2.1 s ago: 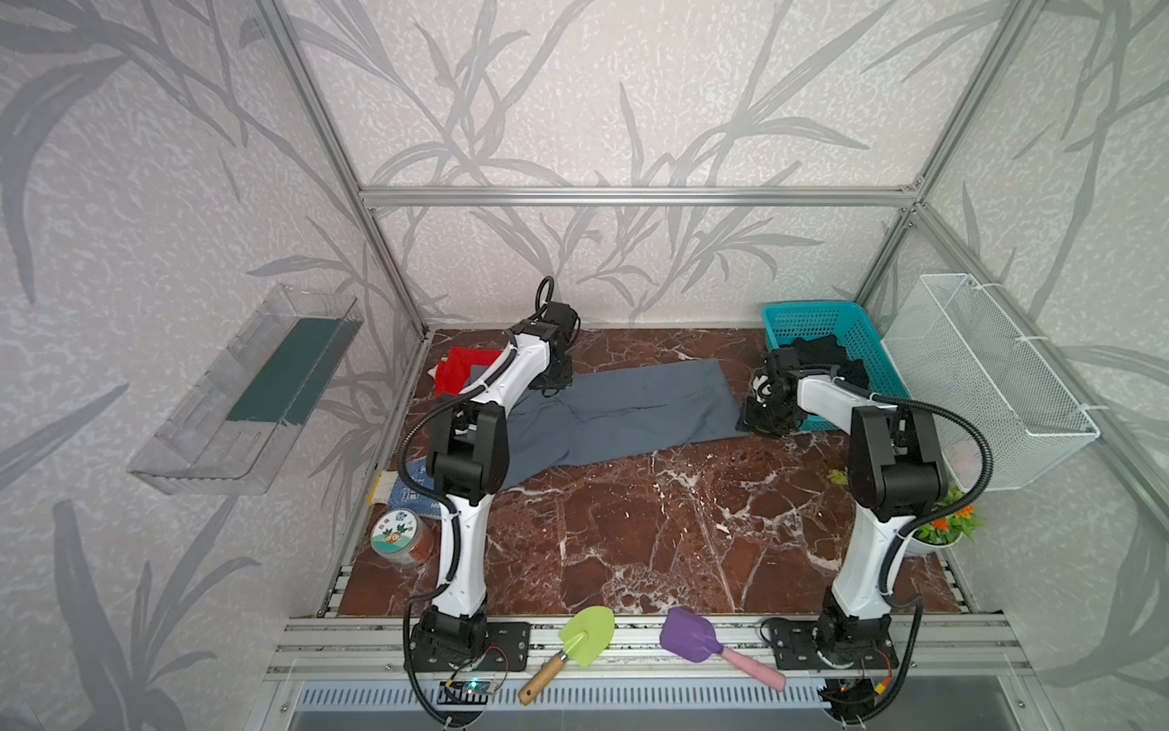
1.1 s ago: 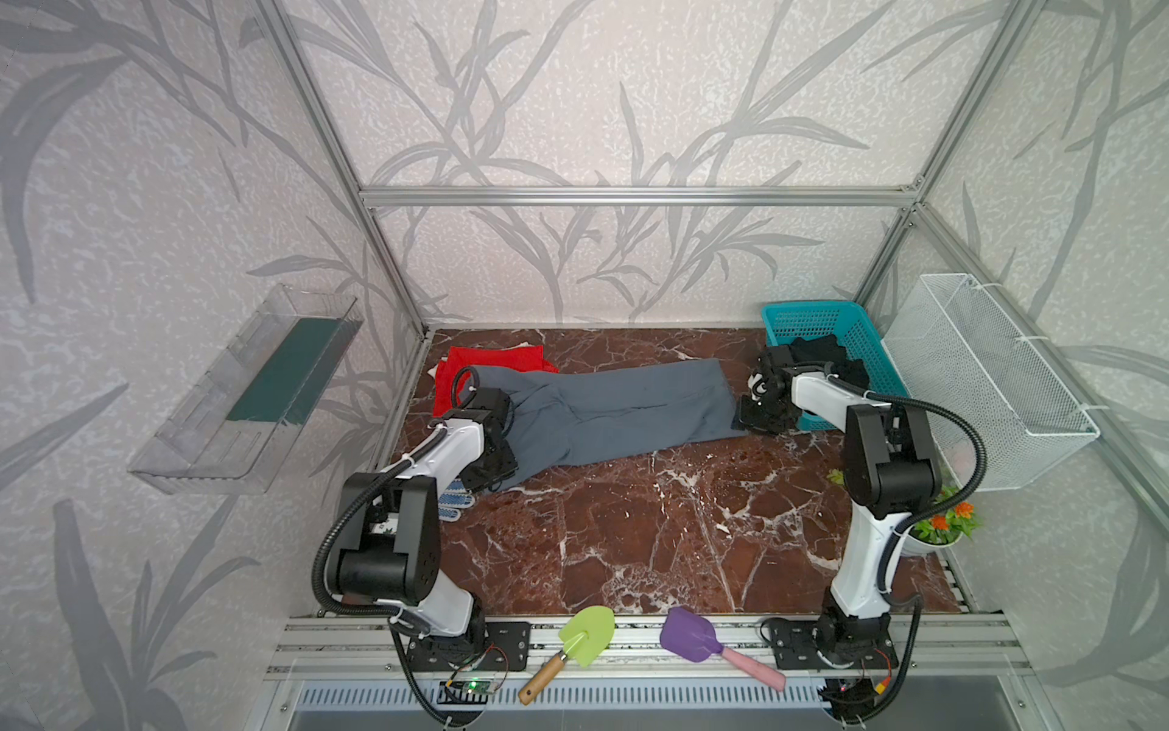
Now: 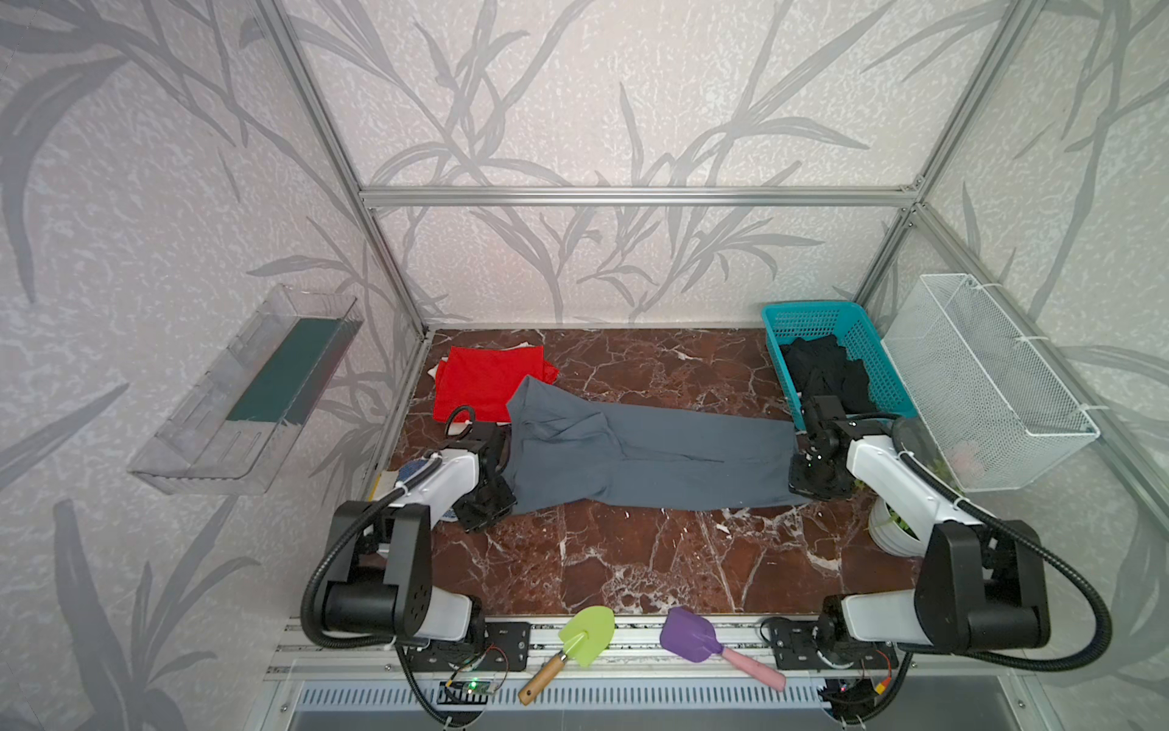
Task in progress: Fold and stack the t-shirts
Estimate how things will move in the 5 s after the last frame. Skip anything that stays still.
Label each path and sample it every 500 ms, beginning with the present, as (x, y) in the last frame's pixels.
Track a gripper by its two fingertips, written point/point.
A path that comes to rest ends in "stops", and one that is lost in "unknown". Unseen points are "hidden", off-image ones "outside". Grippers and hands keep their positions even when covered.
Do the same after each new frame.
robot's left gripper: (487, 527)/(497, 521) (505, 447)/(516, 440) (520, 432)/(532, 424) (530, 424)/(531, 423) (530, 422)/(531, 422) (527, 414)/(528, 414) (524, 392)/(524, 392) (532, 379)/(533, 378) (523, 389)/(536, 382) (508, 491)/(523, 484) (504, 490)/(517, 484)
robot's right gripper: (806, 493)/(808, 494) (773, 441)/(805, 441) (621, 426)/(646, 415) (593, 425)/(616, 414) (592, 423)/(602, 417) (599, 419)/(600, 418) (611, 406)/(612, 406) (619, 401)/(621, 401) (625, 410)/(647, 407) (733, 459)/(759, 465) (769, 492)/(798, 503)

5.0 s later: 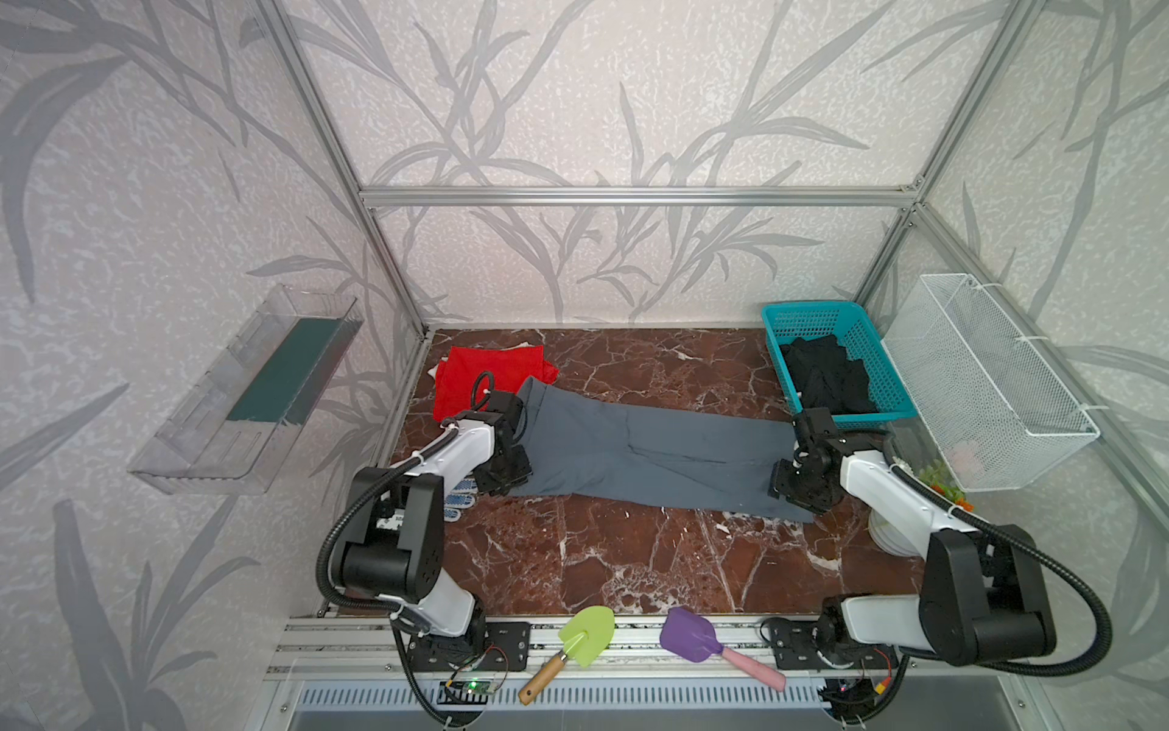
grey t-shirt: (639, 451) (640, 455) (643, 459) (645, 461) (661, 464) (701, 457) (669, 454) (627, 461) stops
robot's left gripper: (504, 490)/(517, 485) (498, 496)/(499, 496) (478, 471)/(485, 466) (530, 453)/(543, 449) (553, 466)/(567, 463) (606, 422)/(620, 419) (608, 374)/(626, 369) (590, 352)/(610, 343) (586, 358)/(611, 354) (569, 512)/(590, 510) (559, 568)/(585, 562)
robot's right gripper: (769, 492)/(798, 503) (781, 506)/(806, 518) (796, 496)/(823, 509) (699, 454)/(723, 457) (717, 455)/(741, 461) (728, 476)/(752, 482) (654, 490)/(676, 492) (615, 509)/(637, 514) (659, 475)/(682, 479) (691, 532)/(714, 535) (684, 552)/(705, 554)

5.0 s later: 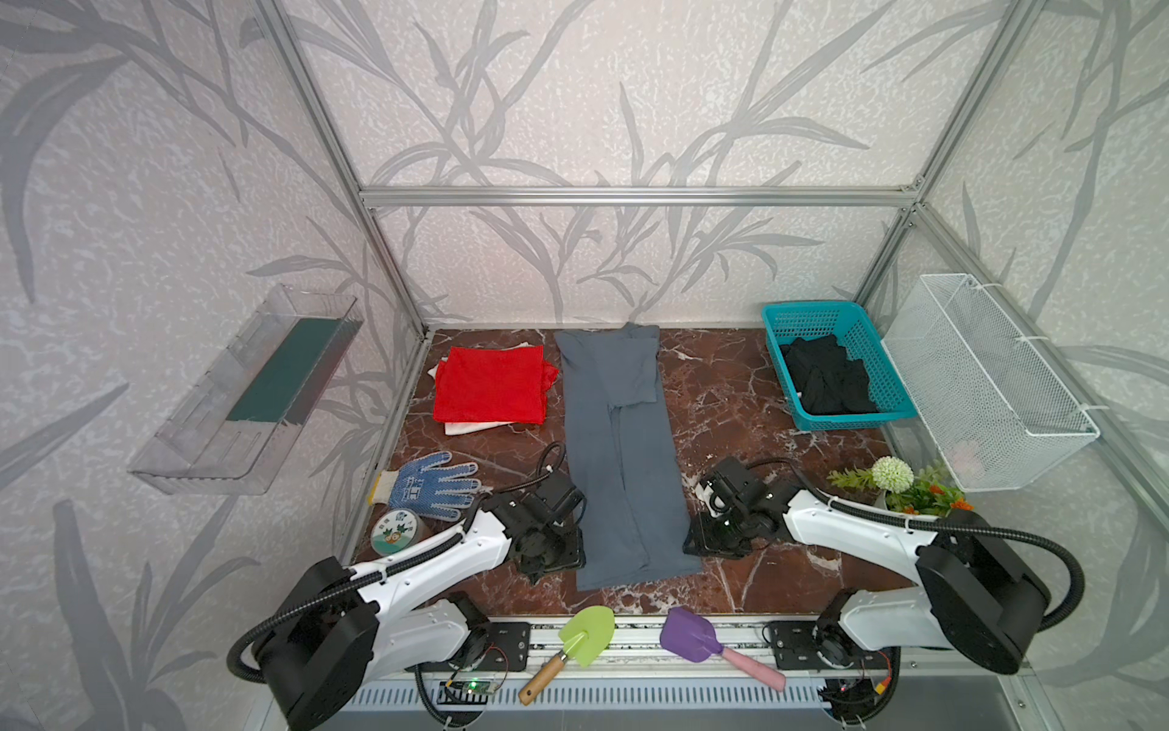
grey t-shirt: (623, 459) (623, 459) (623, 459) (623, 459) (625, 462) (624, 462) (622, 447) (621, 428) (619, 418) stops
robot's left gripper: (559, 568)/(585, 562) (566, 583)/(590, 578) (573, 586)/(592, 582) (582, 588)/(583, 588) (578, 586)/(579, 586) (577, 572)/(577, 572) (575, 546)/(576, 546) (568, 490)/(569, 490) (569, 442)/(569, 442) (573, 417)/(573, 416) (570, 416)/(571, 416)
robot's right gripper: (684, 552)/(705, 554) (685, 559)/(702, 561) (686, 565)/(699, 566) (693, 568)/(696, 568) (701, 569)/(703, 569) (704, 562)/(706, 562) (701, 537)/(703, 537) (691, 485)/(692, 486) (675, 439)/(676, 439) (666, 419)/(667, 420) (662, 416)/(664, 417)

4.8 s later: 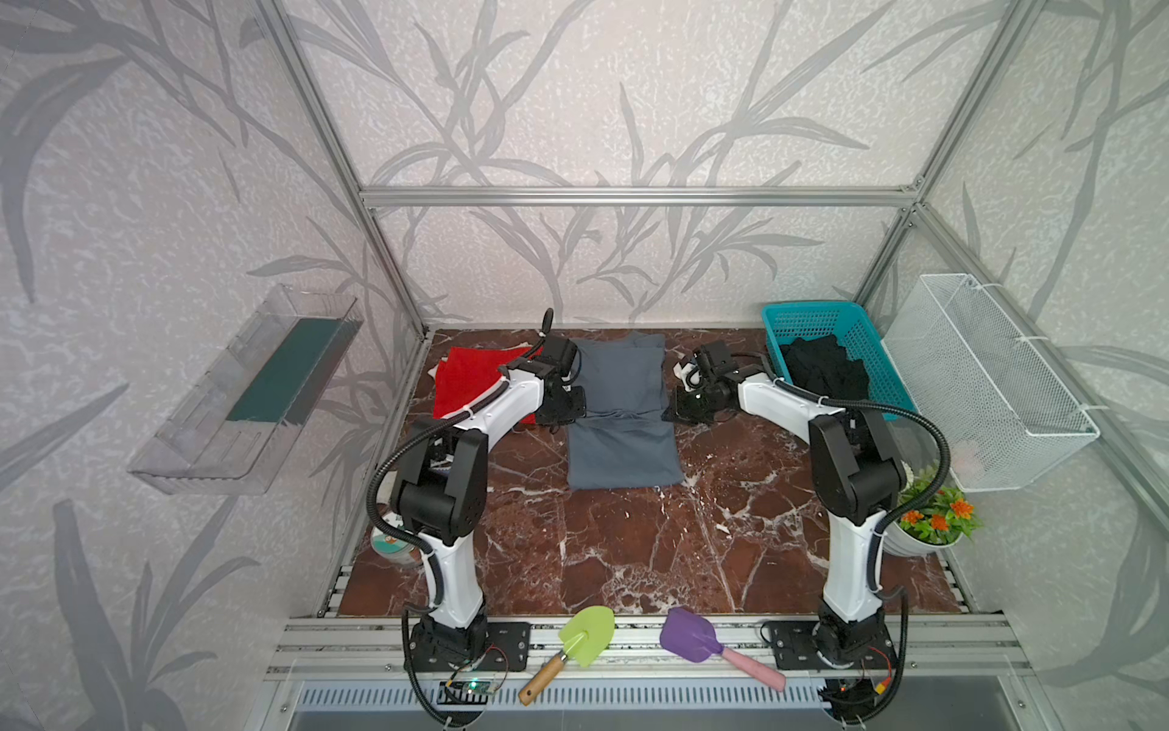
robot's left gripper: (572, 417)/(572, 417) (566, 409)/(580, 407) (617, 434)/(626, 434) (618, 406)/(627, 406) (588, 409)/(596, 408) (570, 415)/(577, 414) (562, 419)/(568, 418) (600, 468)/(606, 467) (585, 484)/(592, 483) (564, 502)/(573, 500) (568, 500)/(586, 496)
robot's right gripper: (663, 417)/(664, 417) (662, 416)/(676, 419) (647, 473)/(651, 473) (652, 480)/(655, 480) (652, 468)/(656, 469) (640, 422)/(644, 423) (660, 431)/(666, 433) (653, 460)/(660, 461) (667, 470)/(672, 471) (674, 482)/(681, 483) (685, 486)/(703, 490)

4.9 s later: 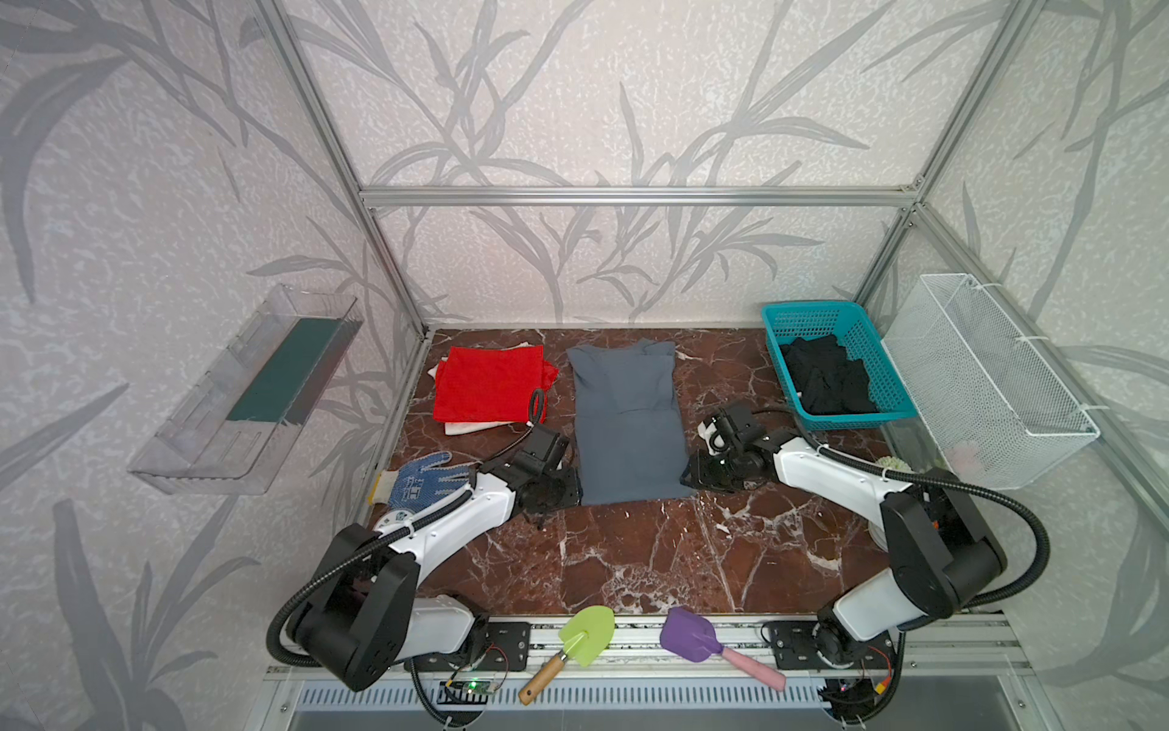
grey t-shirt: (628, 422) (628, 422) (628, 422) (628, 422) (632, 433) (637, 457) (637, 458) (636, 444) (634, 438) (632, 424) (632, 422)
robot's left gripper: (566, 497)/(583, 494) (573, 506)/(591, 501) (585, 502)/(587, 502) (586, 502)/(587, 502) (586, 505)/(586, 505) (582, 535)/(582, 535) (583, 514)/(584, 514) (579, 446)/(580, 446) (583, 405)/(584, 405) (588, 384)/(589, 384) (576, 388)/(595, 383)
robot's right gripper: (681, 481)/(699, 485) (688, 493)/(708, 498) (683, 489)/(701, 495) (679, 488)/(691, 492) (684, 493)/(686, 494) (695, 529)/(696, 529) (705, 508)/(707, 509) (696, 447)/(698, 448) (684, 410)/(686, 411) (676, 396)/(677, 397) (672, 389)/(686, 395)

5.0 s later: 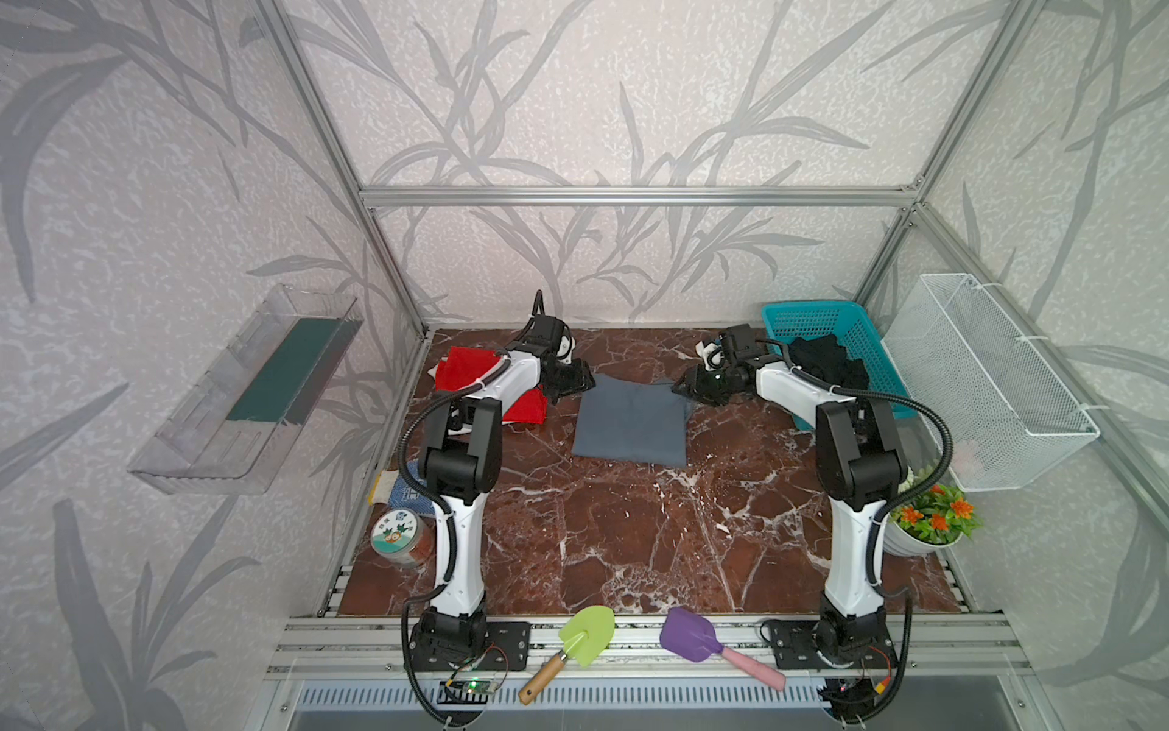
grey t-shirt: (632, 422) (632, 422) (634, 444) (636, 461) (635, 454) (634, 450) (634, 449) (634, 448) (640, 445) stops
robot's left gripper: (576, 388)/(595, 383) (585, 383)/(598, 379) (587, 412)/(589, 412) (590, 415)/(591, 414) (586, 411)/(587, 410) (577, 417)/(588, 414) (589, 397)/(608, 393) (600, 410)/(616, 404) (599, 409)/(614, 404) (600, 405)/(616, 402) (596, 451)/(612, 447)
robot's right gripper: (672, 389)/(686, 395) (666, 389)/(679, 393) (674, 418)/(675, 418) (681, 414)/(682, 414) (675, 418)/(677, 418) (676, 414)/(689, 417) (655, 407)/(669, 410) (630, 410)/(642, 414) (660, 404)/(670, 410) (664, 401)/(677, 407) (673, 446)/(686, 454)

